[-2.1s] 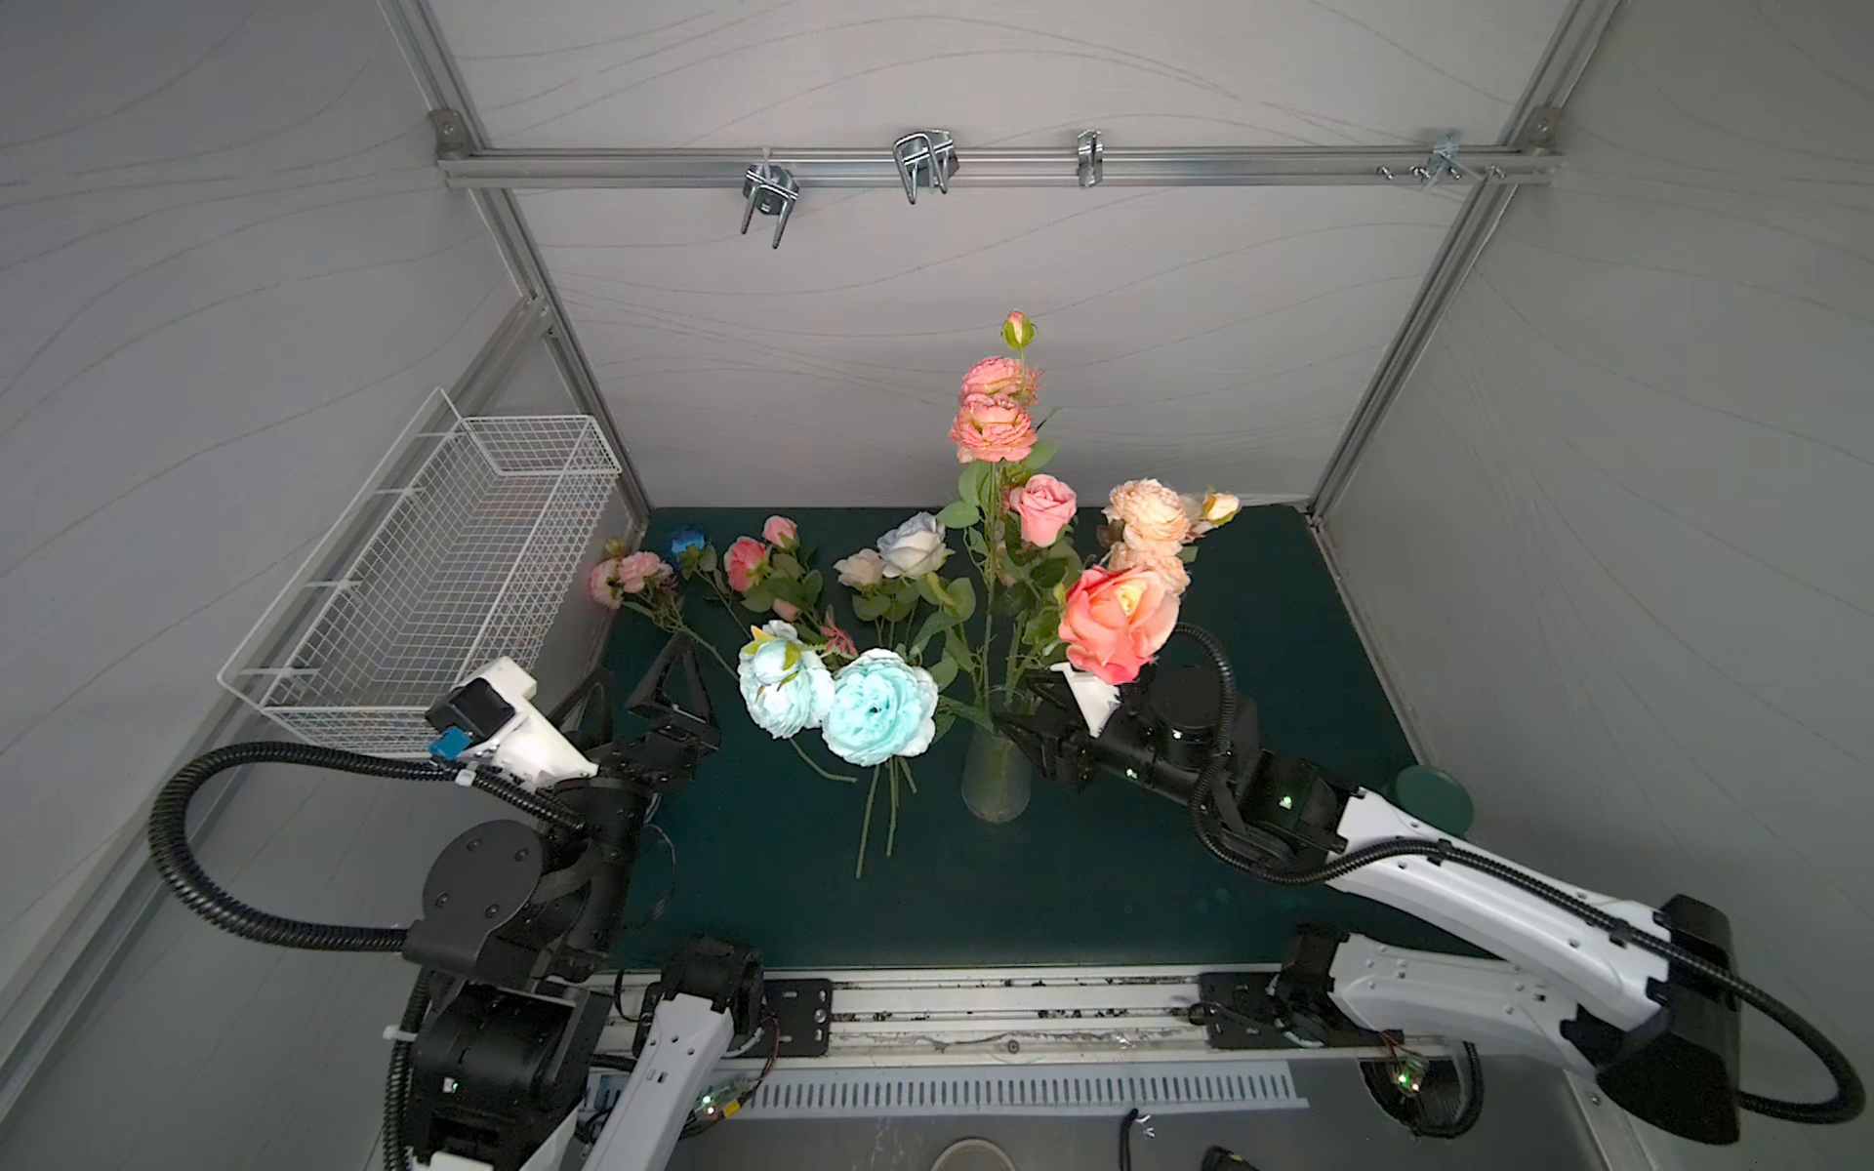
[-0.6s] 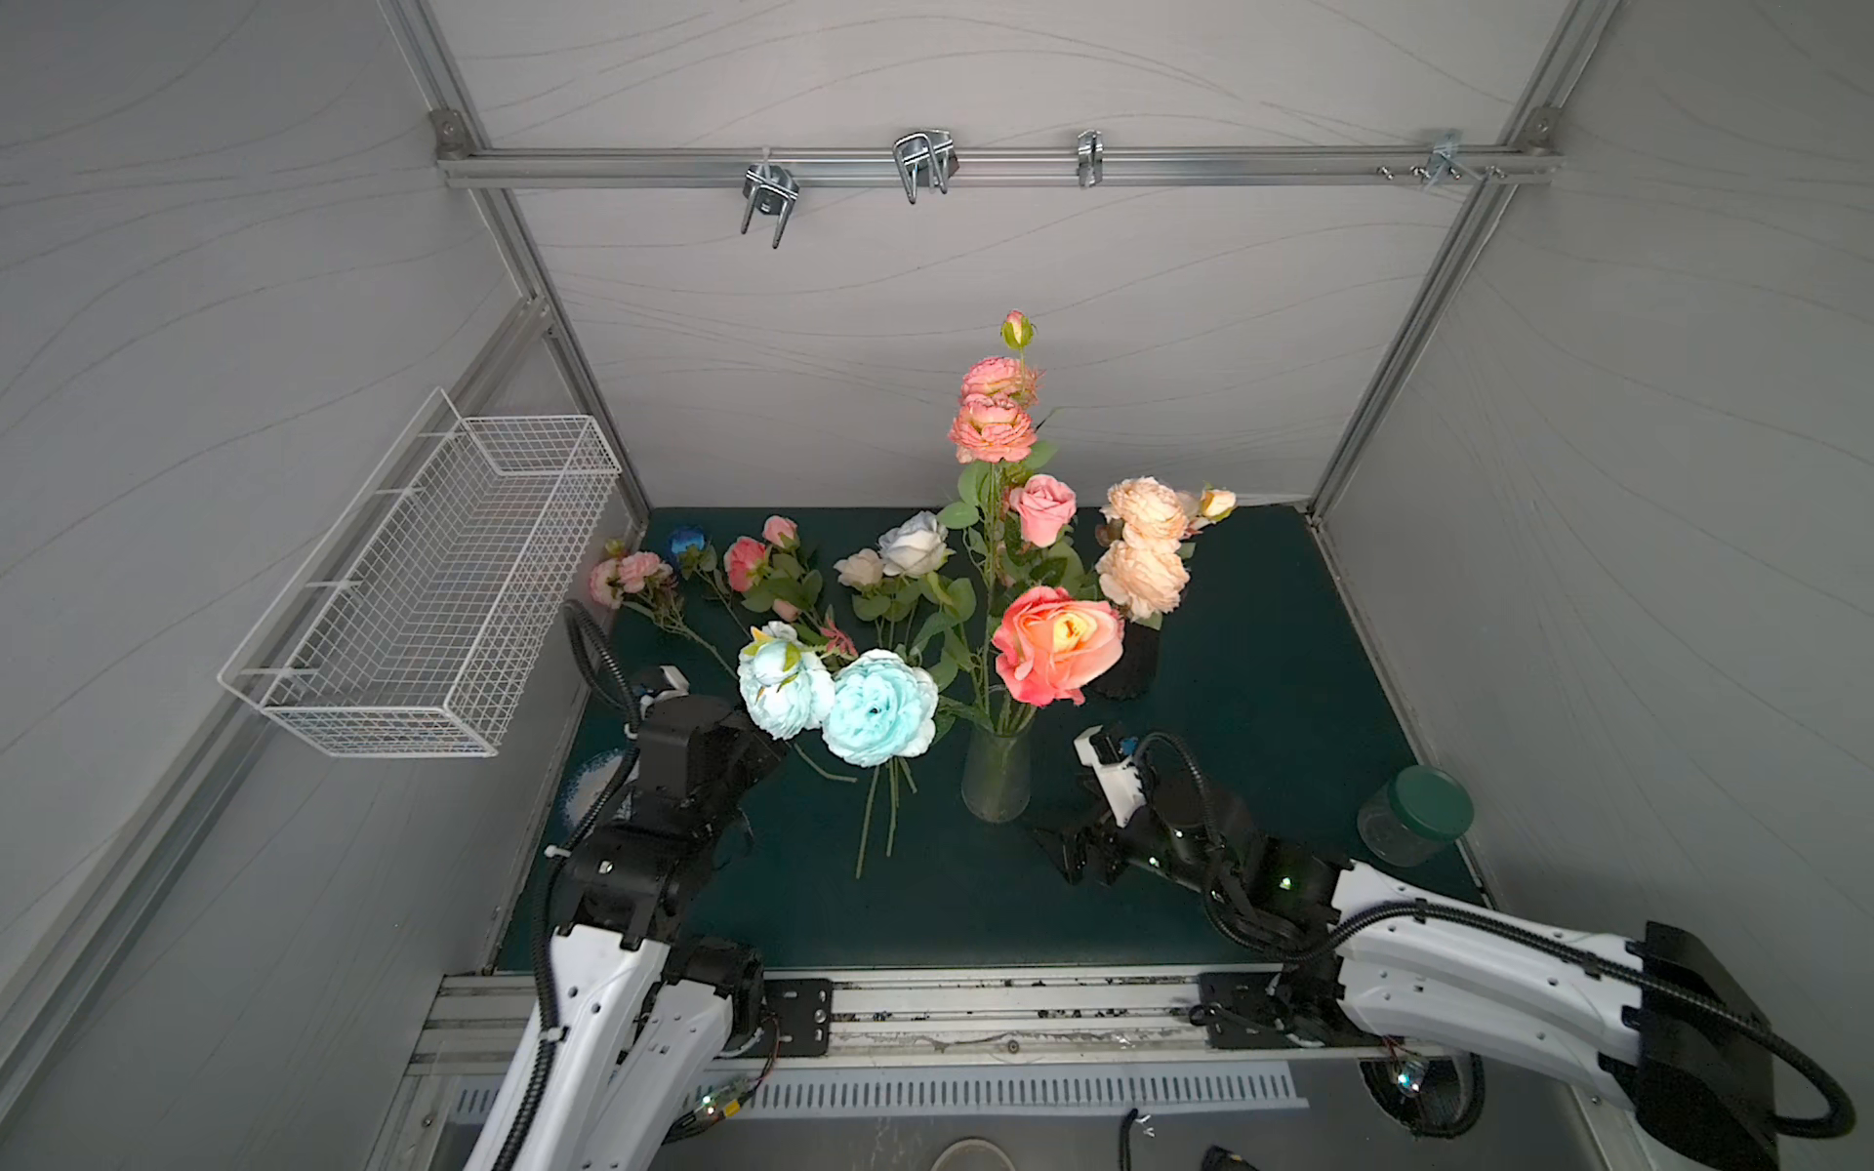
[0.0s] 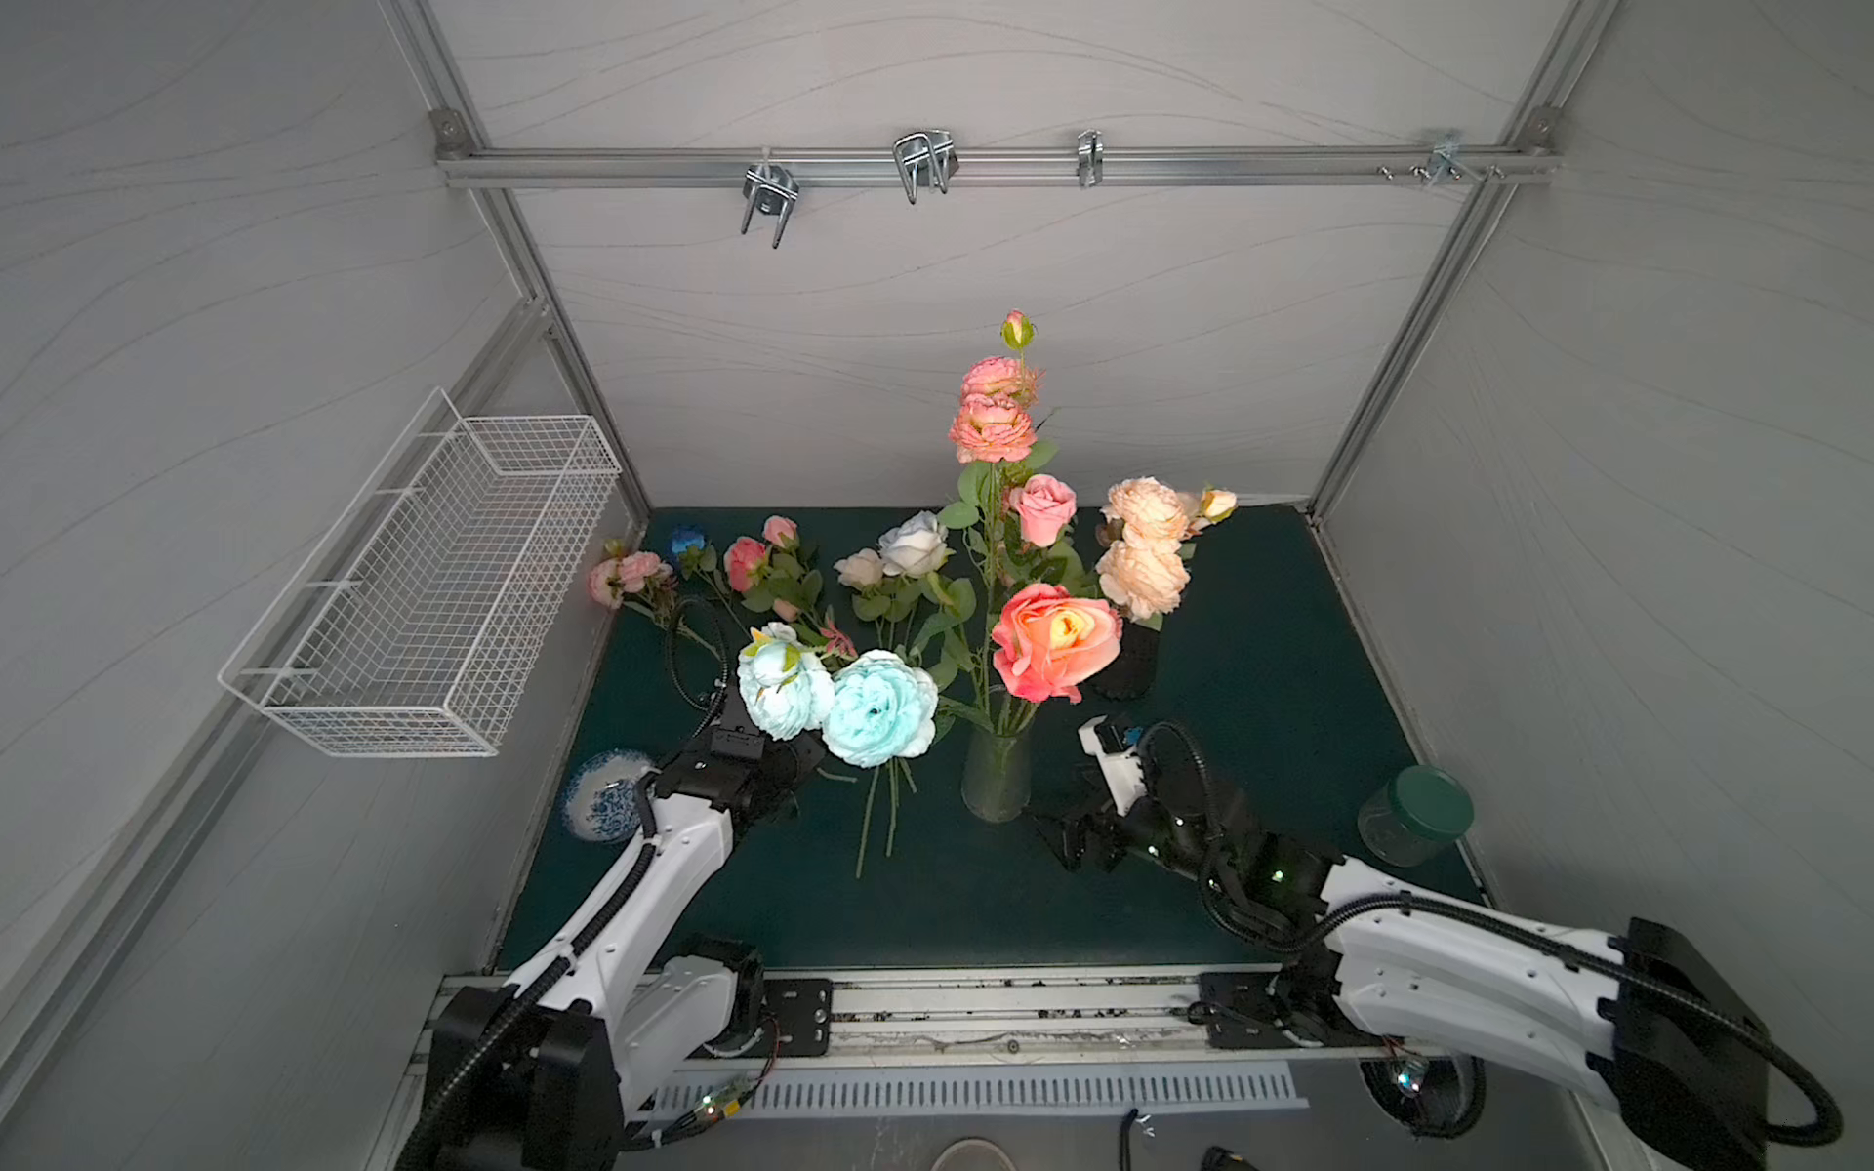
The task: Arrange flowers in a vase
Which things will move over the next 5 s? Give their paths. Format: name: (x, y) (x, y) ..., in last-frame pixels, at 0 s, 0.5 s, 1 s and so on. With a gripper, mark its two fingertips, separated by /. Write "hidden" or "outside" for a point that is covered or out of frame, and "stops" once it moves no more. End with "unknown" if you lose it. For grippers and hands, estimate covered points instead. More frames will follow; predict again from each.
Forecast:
clear ribbed glass vase: (995, 770) (995, 770) (993, 768) (993, 760) (1000, 744) (1013, 715) (1021, 680) (1023, 667) stops
light blue peony stem: (861, 706) (861, 706) (851, 699) (793, 636) (854, 707) (896, 607) (984, 455) (1044, 459) (1094, 501) (1124, 527) (1124, 527)
large coral rose: (1045, 662) (1038, 664) (1025, 658) (895, 642) (990, 706) (1078, 641) (1146, 555) (1154, 545) (1146, 554) stops
peach flower spray: (1124, 580) (1124, 580) (1115, 575) (1082, 546) (1114, 557) (1129, 522) (1140, 491) (1143, 515) (1144, 552) (1145, 574) (1145, 574)
tall salmon flower spray with bud: (995, 483) (995, 483) (986, 481) (946, 475) (956, 477) (986, 442) (1051, 422) (1088, 460) (1116, 511) (1133, 542) (1133, 542)
small pink rose: (1031, 562) (1031, 562) (1021, 557) (996, 545) (1018, 551) (1034, 504) (1074, 468) (1087, 499) (1092, 544) (1095, 571) (1095, 571)
white rose: (931, 594) (931, 594) (927, 592) (911, 591) (915, 608) (933, 563) (984, 504) (1014, 508) (1037, 529) (1051, 542) (1051, 542)
left gripper: (817, 732)/(831, 758) (849, 742)/(854, 770) (893, 708)/(900, 738) (939, 686)/(948, 717) (960, 656)/(972, 691) (980, 641)/(991, 673) (991, 636)/(1003, 666) (986, 617)/(997, 646) (977, 594)/(989, 623) (986, 583)/(1001, 610) (1021, 592)/(1045, 613)
right gripper: (1031, 834)/(1045, 808) (994, 825)/(1023, 801) (982, 806)/(1021, 785) (979, 793)/(1022, 772) (983, 779)/(1027, 758) (991, 748)/(1035, 732) (997, 729)/(1039, 714) (1005, 730)/(1042, 715) (1014, 735)/(1046, 720) (1045, 748)/(1072, 732) (1109, 775)/(1132, 756)

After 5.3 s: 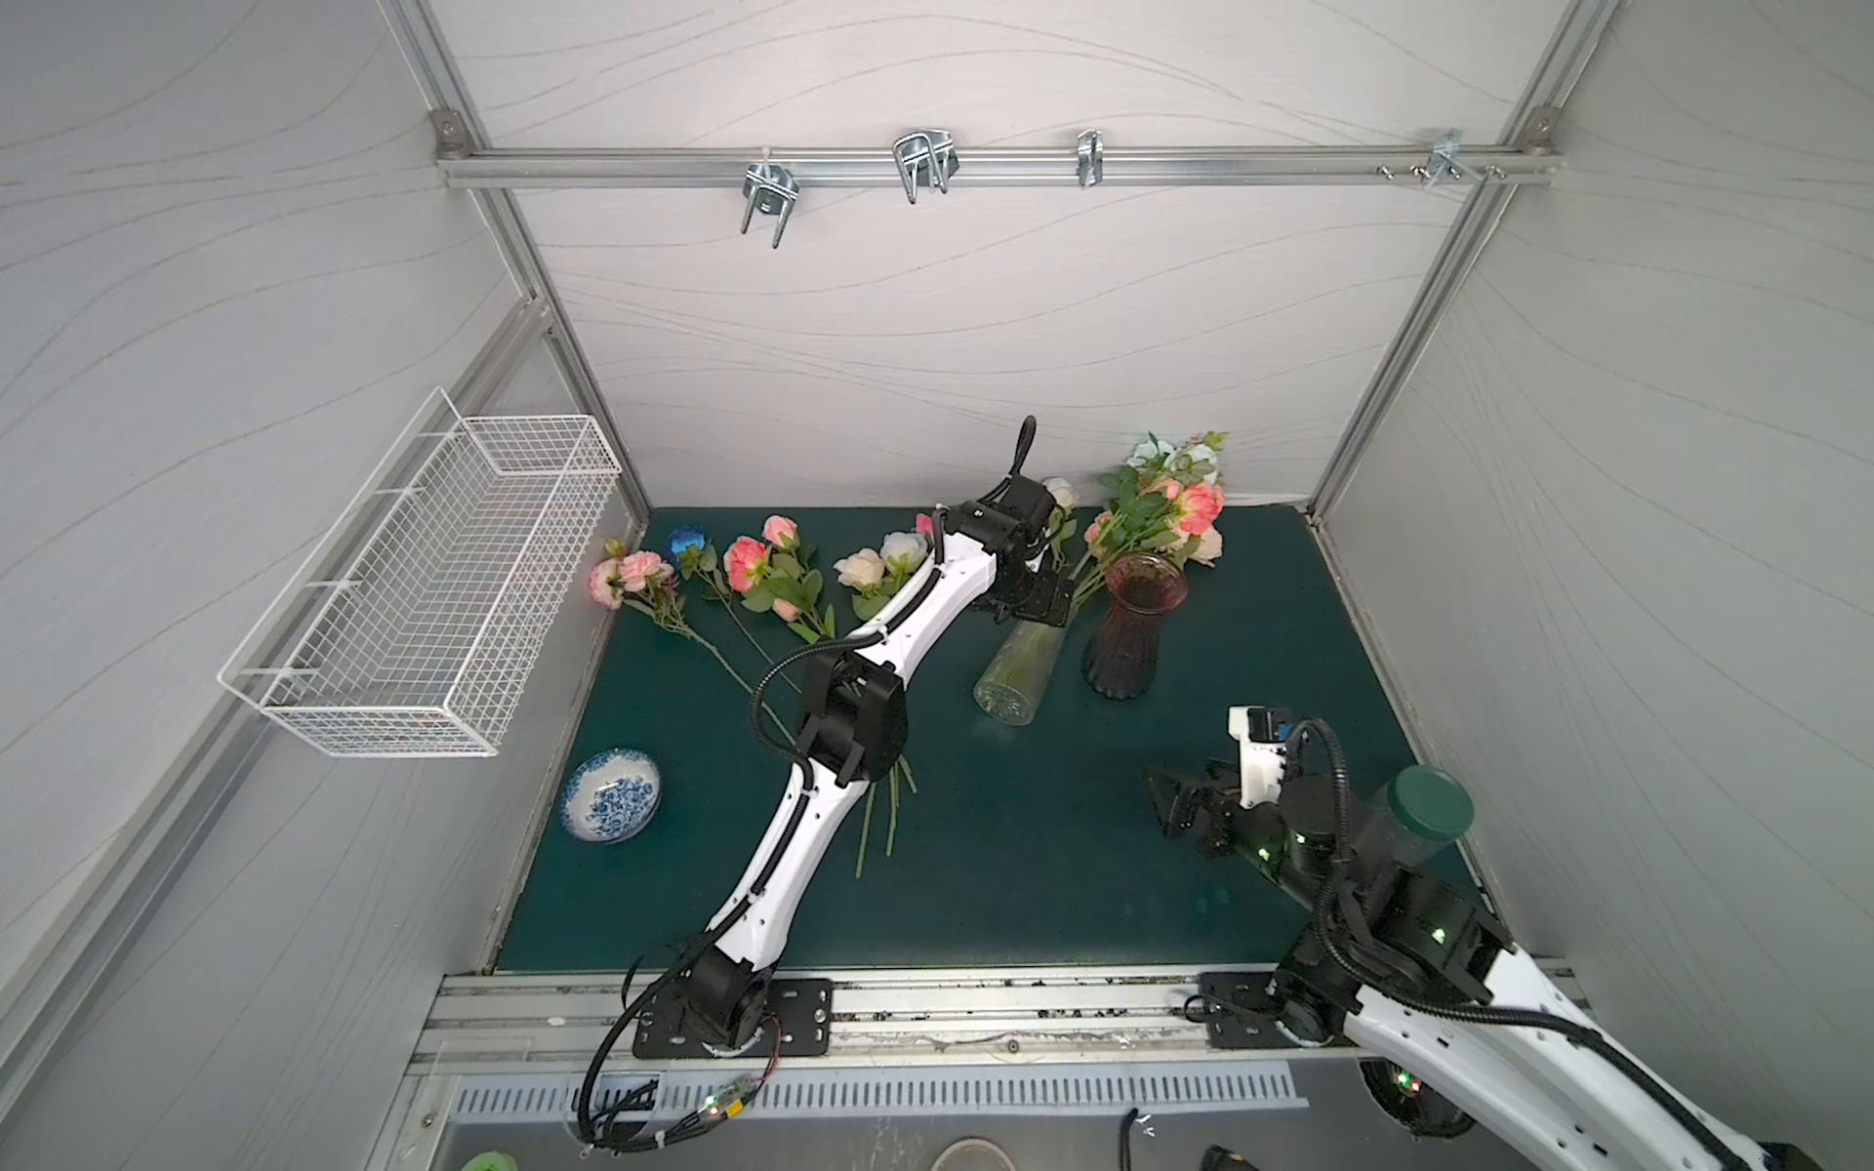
clear ribbed glass vase: (1025, 656) (1025, 656) (1022, 656) (1019, 656) (1019, 656) (1018, 656) (1014, 656) (1003, 657) (990, 660) (980, 663) (970, 664)
light blue peony stem: (1124, 527) (1124, 527) (1124, 527) (1124, 527) (1124, 527) (1123, 527) (1118, 527) (1104, 527) (1088, 527) (1080, 529) (1074, 532)
large coral rose: (1142, 559) (1142, 559) (1142, 559) (1142, 559) (1142, 559) (1141, 559) (1135, 559) (1121, 559) (1104, 559) stops
peach flower spray: (1145, 574) (1145, 574) (1145, 574) (1145, 574) (1145, 574) (1144, 574) (1140, 574) (1126, 574) (1107, 574) stops
tall salmon flower spray with bud: (1133, 542) (1133, 542) (1133, 542) (1133, 542) (1133, 542) (1132, 542) (1127, 542) (1113, 542) (1097, 542) stops
small pink rose: (1095, 571) (1095, 571) (1095, 571) (1095, 571) (1095, 571) (1093, 571) (1086, 571) (1072, 571) (1056, 571) stops
white rose: (1051, 542) (1051, 542) (1050, 542) (1048, 542) (1048, 542) (1047, 543) (1047, 545) (1040, 545) (1020, 545) stops
left gripper: (1043, 597)/(1072, 615) (1043, 603)/(1081, 621) (1041, 596)/(1085, 616) (1040, 588)/(1089, 612) (1040, 588)/(1089, 615) (1037, 593)/(1079, 617) (1030, 599)/(1064, 618) (1018, 599)/(1050, 616) (1003, 600)/(1037, 618) (1000, 591)/(1034, 607) (1003, 576)/(1034, 589)

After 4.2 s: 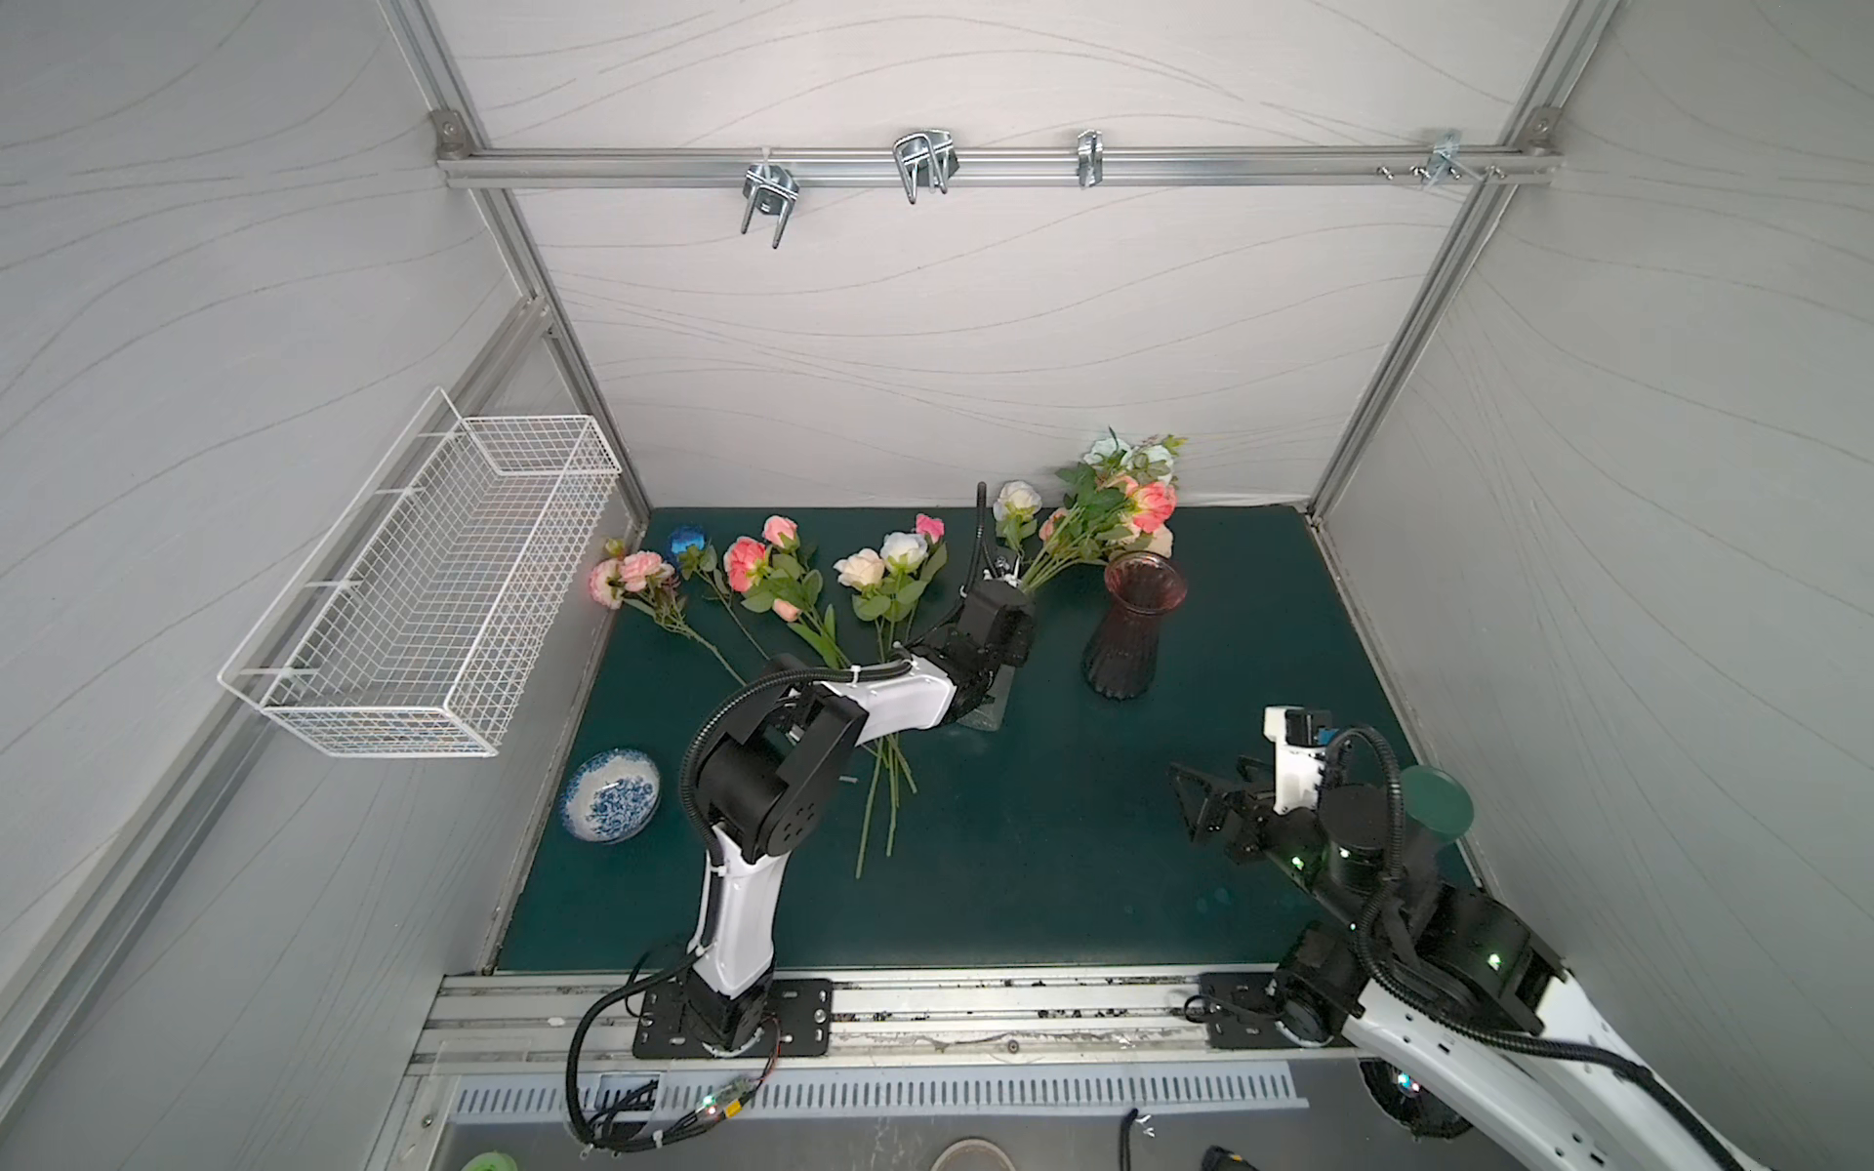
light blue peony stem: (1083, 527) (1077, 530) (1072, 533) (1072, 533) (1072, 533) (1072, 533) (1070, 529) (1053, 499) (1043, 434) (1034, 404) (998, 418)
large coral rose: (1098, 559) (1094, 561) (1089, 562) (1089, 562) (1089, 562) (1089, 562) (1089, 558) (1075, 535) (1068, 479) (1069, 451) (1036, 458)
peach flower spray: (1101, 574) (1098, 575) (1095, 577) (1095, 577) (1095, 577) (1095, 577) (1093, 573) (1069, 550) (1040, 495) (1011, 477) (962, 494)
tall salmon flower spray with bud: (1092, 542) (1086, 543) (1081, 545) (1081, 545) (1081, 545) (1081, 545) (1079, 541) (1058, 509) (1037, 440) (1024, 405) (982, 413)
small pink rose: (1051, 571) (1048, 572) (1045, 574) (1045, 574) (1045, 574) (1045, 574) (1043, 570) (1027, 545) (1009, 498) (998, 479) (967, 492)
white rose: (1013, 545) (1010, 549) (1007, 553) (1007, 553) (1007, 553) (1007, 553) (1011, 547) (999, 523) (979, 474) (963, 457) (932, 481)
left gripper: (998, 600)/(1034, 618) (1001, 585)/(1034, 600) (1006, 574)/(1036, 586) (1017, 601)/(1056, 622) (1005, 602)/(1047, 630) (998, 600)/(1041, 630) (991, 600)/(1030, 624) (971, 605)/(1011, 622) (971, 614)/(1014, 627) (980, 620)/(1026, 629) (974, 632)/(1021, 639)
right gripper: (1171, 785)/(1189, 767) (1173, 782)/(1190, 764) (1174, 779)/(1192, 761) (1174, 779)/(1192, 761) (1173, 778)/(1191, 760) (1171, 776)/(1189, 758) (1173, 776)/(1191, 758) (1174, 776)/(1192, 758) (1174, 776)/(1192, 758) (1165, 769)/(1183, 749) (1120, 744)/(1138, 723)

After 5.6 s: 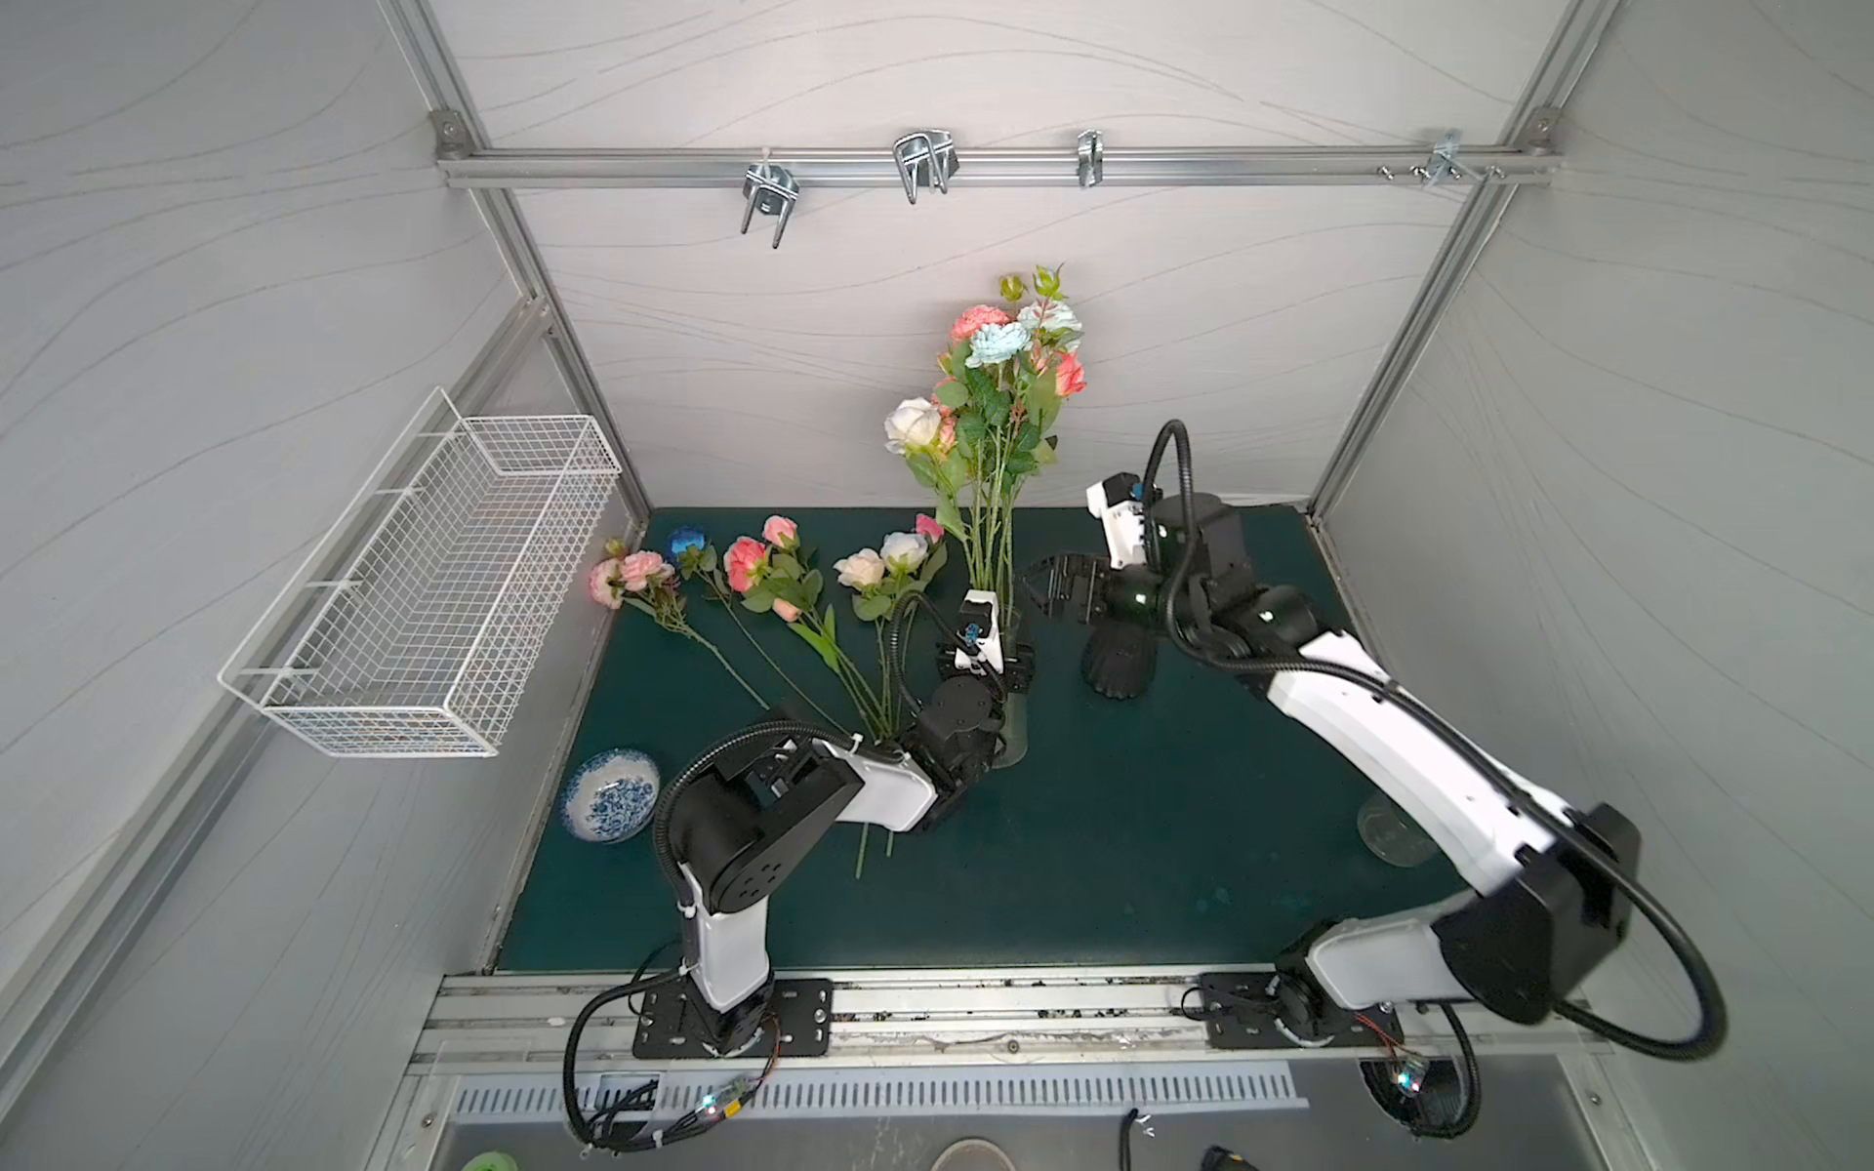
clear ribbed glass vase: (995, 706) (998, 708) (998, 708) (1001, 708) (1004, 729) (999, 773) (987, 787) stops
light blue peony stem: (1004, 433) (1021, 435) (1025, 436) (1002, 434) (1014, 448) (1011, 492) (984, 521) (969, 547) (974, 560) (975, 536) (980, 528)
large coral rose: (1040, 471) (1052, 478) (1057, 480) (1034, 478) (1048, 490) (1052, 531) (1028, 553) (1019, 574) (1021, 586) (921, 612) (901, 618)
peach flower spray: (960, 501) (977, 501) (984, 501) (989, 478) (980, 482) (957, 519) (925, 539) (908, 559) (903, 569) (881, 578) (878, 580)
tall salmon flower spray with bud: (987, 422) (1001, 424) (1010, 424) (982, 424) (991, 427) (989, 458) (969, 477) (946, 501) (943, 513) (908, 525) (904, 525)
small pink rose: (969, 495) (982, 488) (987, 486) (964, 481) (960, 500) (949, 546) (922, 583) (908, 603) (905, 615) (907, 597) (912, 591)
white rose: (937, 489) (952, 489) (960, 489) (958, 502) (963, 526) (947, 575) (925, 612) (911, 638) (913, 658) (937, 664) (952, 662)
left gripper: (978, 647)/(1028, 653) (980, 647)/(1032, 655) (981, 647)/(1034, 656) (983, 644)/(1036, 653) (989, 669)/(1042, 678) (983, 714)/(1040, 726) (966, 729)/(1025, 741) (946, 729)/(1001, 749) (919, 758)/(950, 793) (951, 724)/(970, 762) (967, 712)/(985, 750)
right gripper: (1028, 588)/(1045, 559) (994, 559)/(1014, 532) (981, 545)/(999, 521) (983, 555)/(998, 536) (991, 577)/(1006, 561) (984, 627)/(999, 613) (969, 662)/(987, 647) (960, 688)/(978, 673) (965, 707)/(983, 693) (962, 737)/(984, 718) (956, 774)/(988, 751)

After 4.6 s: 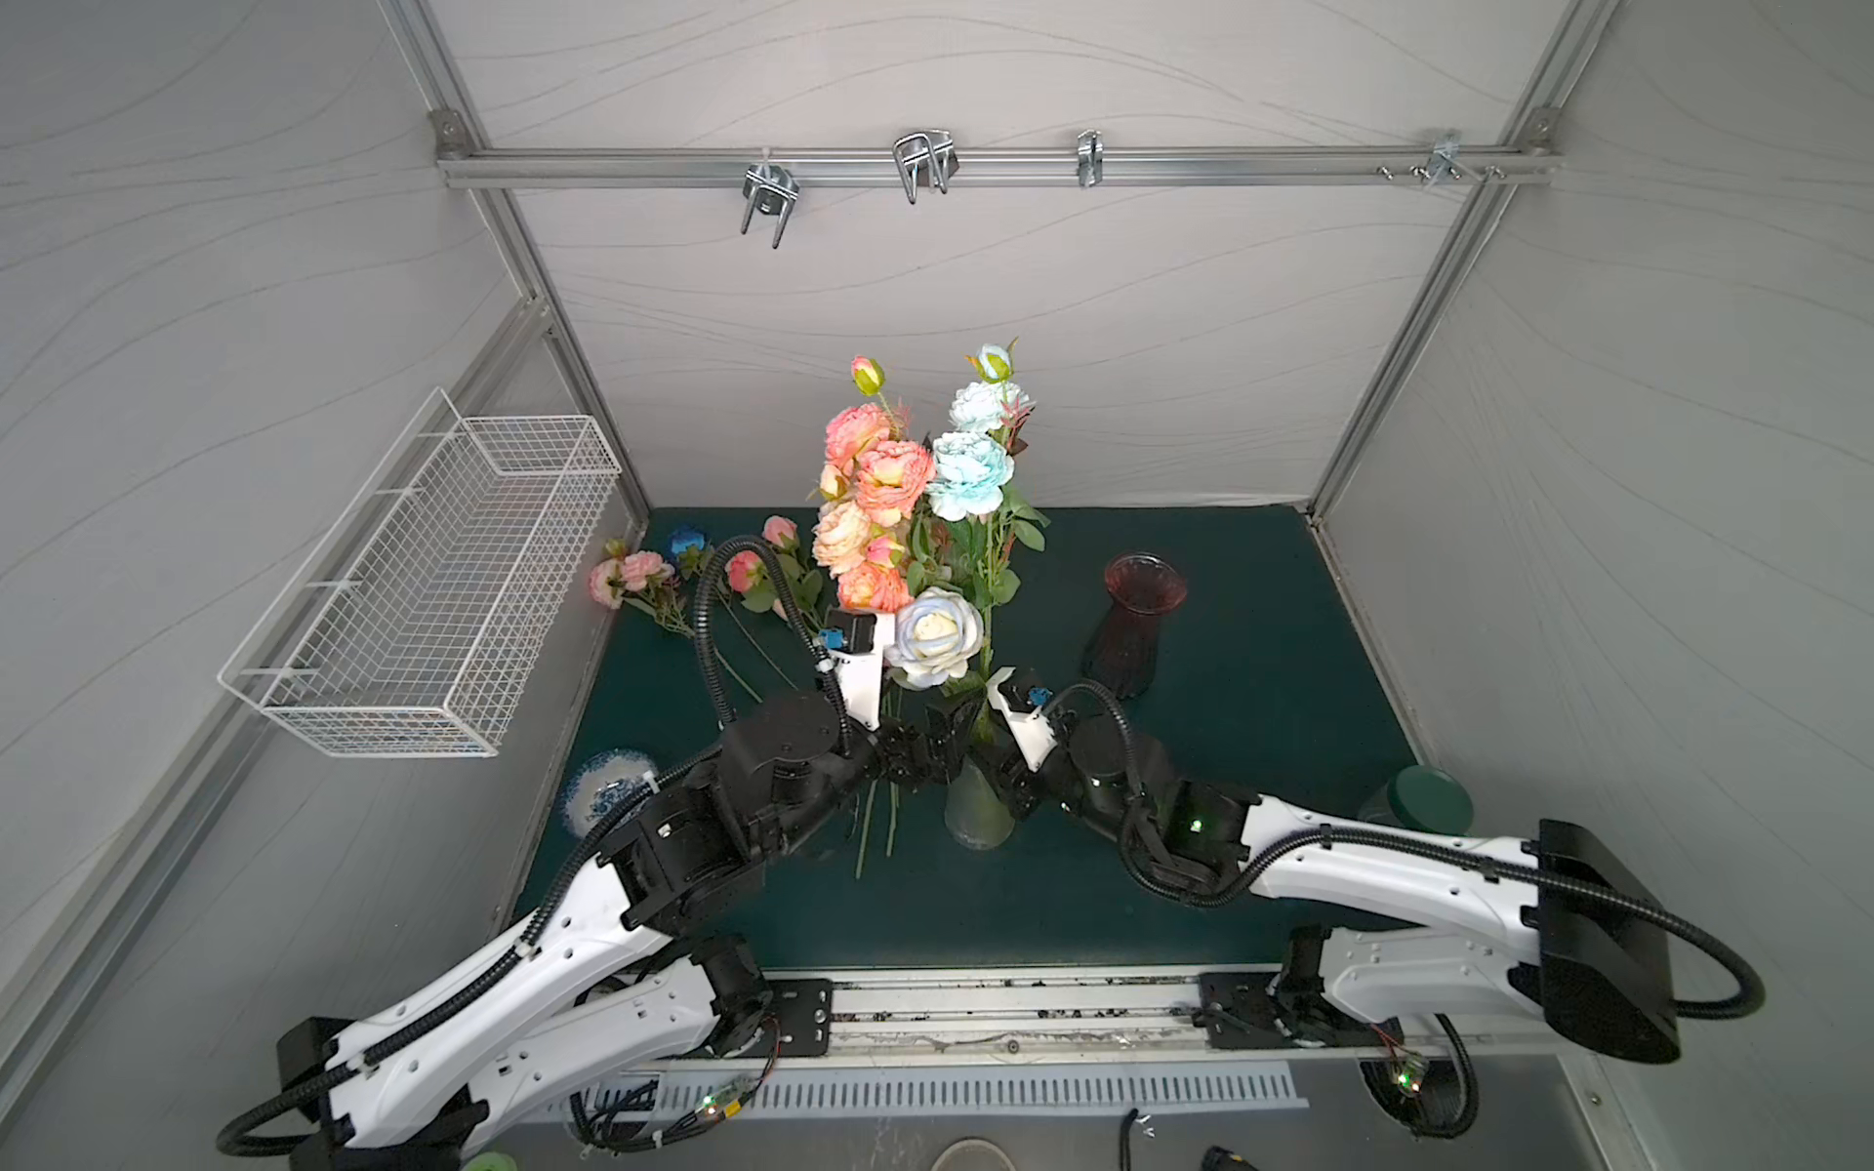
clear ribbed glass vase: (978, 790) (978, 790) (978, 790) (978, 787) (994, 754) (1010, 747) (1023, 747) (1023, 754) (1021, 762) stops
light blue peony stem: (975, 530) (981, 527) (979, 525) (962, 516) (905, 491) (877, 500) (887, 508) (886, 511) (881, 513) (877, 515) (905, 513)
large coral rose: (896, 618) (902, 618) (898, 618) (888, 616) (866, 596) (861, 594) (868, 597) (869, 600) (868, 604) (867, 608) (911, 589)
tall salmon flower spray with bud: (899, 527) (905, 524) (903, 524) (888, 518) (853, 506) (842, 529) (854, 538) (855, 539) (851, 540) (847, 541) (874, 528)
small pink rose: (908, 591) (914, 591) (912, 591) (901, 587) (905, 548) (898, 550) (910, 558) stops
white rose: (943, 665) (955, 662) (949, 660) (934, 653) (881, 605) (858, 604) (867, 604) (868, 606) (866, 610) (864, 614) (880, 619)
left gripper: (960, 714)/(978, 752) (969, 711)/(987, 749) (967, 713)/(985, 751) (953, 718)/(970, 758) (908, 711)/(907, 763) (887, 711)/(886, 766) (891, 697)/(896, 744) (907, 671)/(915, 713) (925, 643)/(936, 682) (942, 615)/(956, 650) (954, 626)/(974, 655)
right gripper: (960, 744)/(984, 723) (955, 782)/(990, 758) (951, 772)/(990, 749) (947, 759)/(988, 738) (950, 727)/(991, 704) (966, 720)/(1002, 697) (979, 720)/(1016, 697) (976, 726)/(1015, 703) (970, 734)/(1010, 711) stops

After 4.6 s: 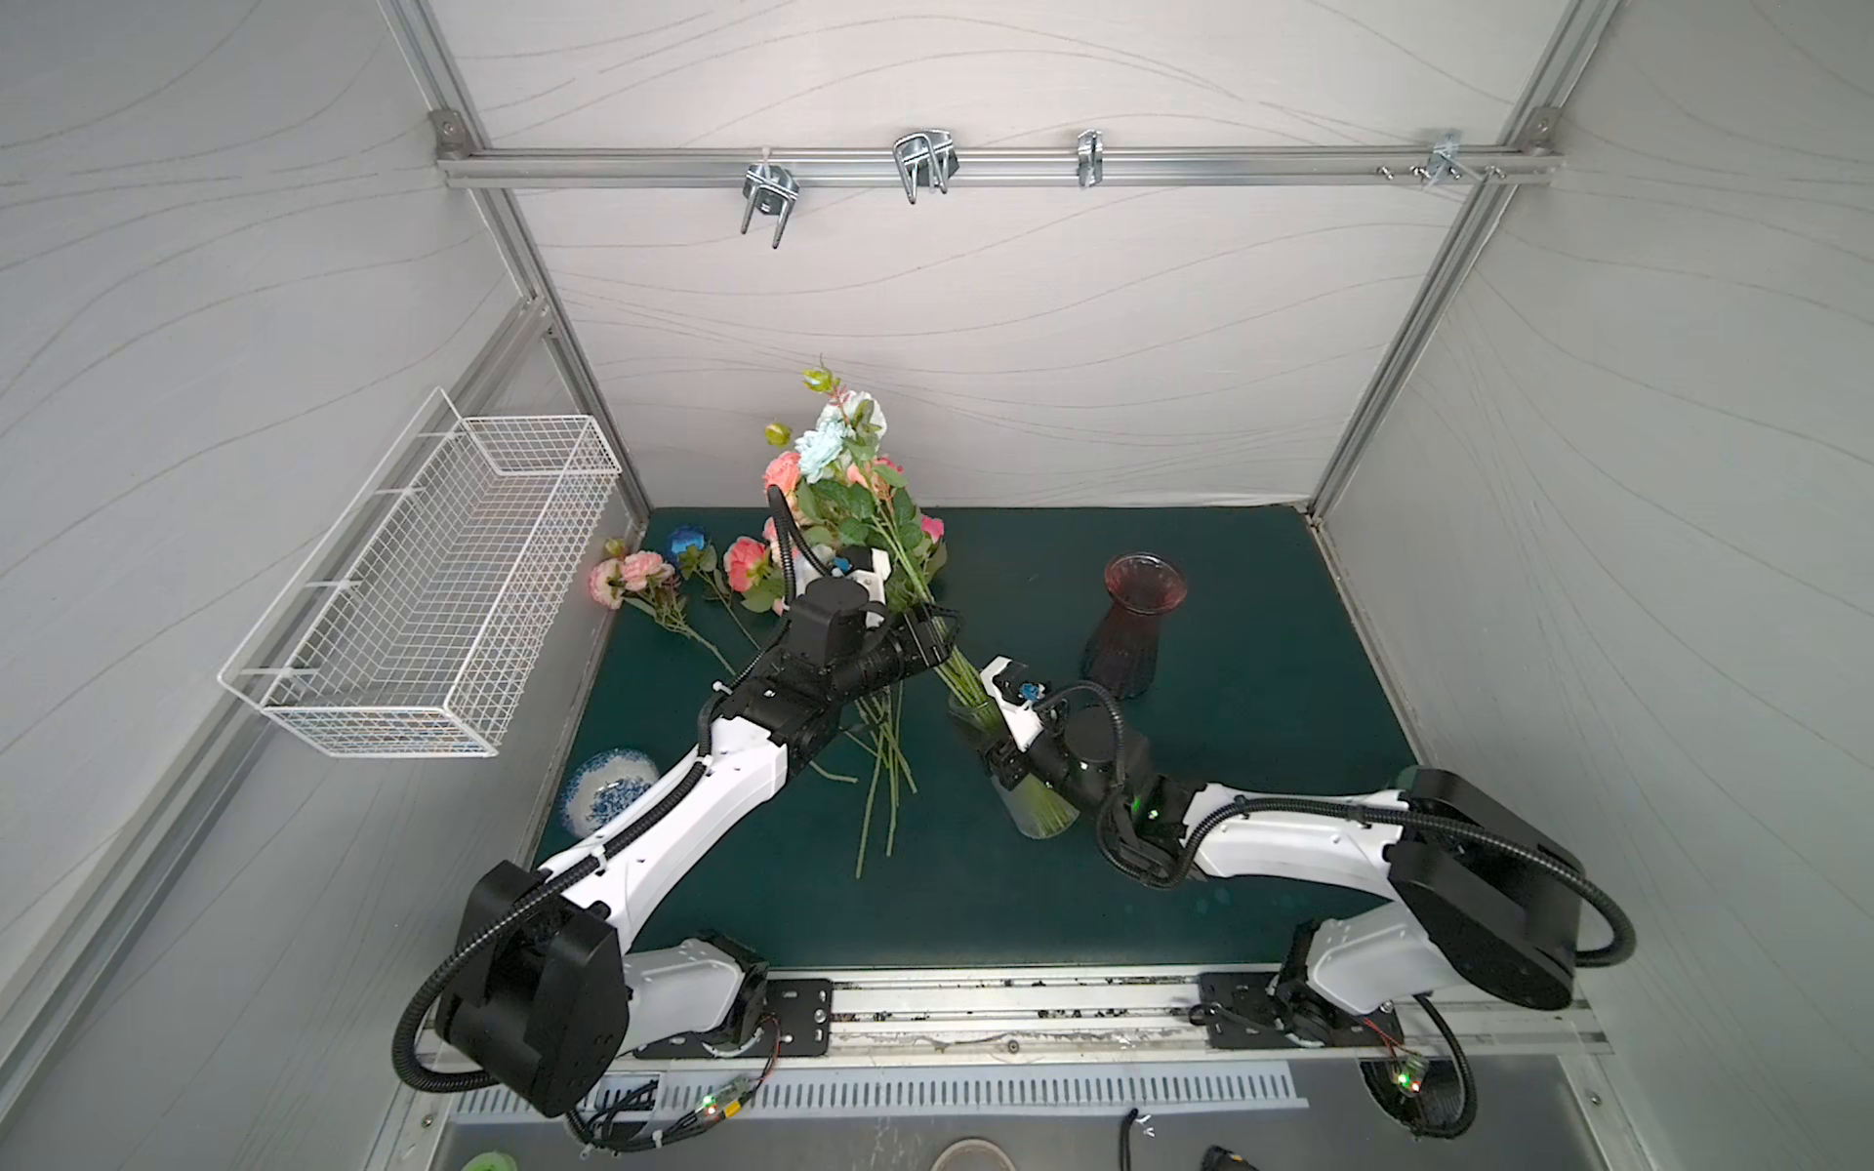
clear ribbed glass vase: (1019, 773) (1009, 767) (999, 762) (995, 767) (1006, 783) (1017, 800) (1016, 800) (998, 787) (973, 759) (963, 741) (964, 682)
light blue peony stem: (876, 515) (912, 513) (948, 511) (987, 521) (1009, 535) (1031, 549) (1035, 549) (1030, 535) (986, 504) (969, 488) (957, 448)
large coral rose: (867, 609) (922, 584) (976, 558) (1028, 556) (1046, 573) (1063, 589) (1066, 590) (1056, 577) (1013, 542) (996, 526) (986, 485)
peach flower spray: (858, 588) (882, 575) (906, 562) (934, 565) (948, 580) (962, 595) (963, 594) (956, 576) (922, 546) (905, 532) (901, 494)
tall salmon flower spray with bud: (846, 542) (881, 524) (917, 506) (952, 506) (974, 519) (996, 531) (998, 530) (988, 515) (945, 487) (925, 474) (918, 437)
small pink rose: (905, 565) (922, 562) (940, 558) (960, 568) (966, 583) (971, 598) (970, 600) (956, 595) (922, 585) (907, 577) (905, 541)
white rose: (864, 615) (884, 620) (903, 626) (922, 638) (936, 655) (950, 671) (949, 672) (934, 658) (905, 628) (893, 614) (898, 571)
left gripper: (946, 609)/(960, 644) (956, 630)/(978, 657) (966, 651)/(996, 670) (981, 676)/(1016, 691) (995, 698)/(1030, 716) (1008, 720)/(1043, 740) (1009, 721)/(1044, 741) (995, 704)/(1031, 721) (967, 672)/(1006, 686) (959, 654)/(997, 668) (958, 598)/(996, 610)
right gripper: (963, 744)/(1004, 720) (963, 746)/(1005, 725) (963, 748)/(1007, 729) (969, 747)/(1013, 729) (1002, 790)/(1041, 771) (1035, 834)/(1068, 814) (1041, 890)/(1065, 863) (993, 849)/(1034, 831) (965, 825)/(1007, 807) (947, 809)/(991, 792) (946, 737)/(990, 726)

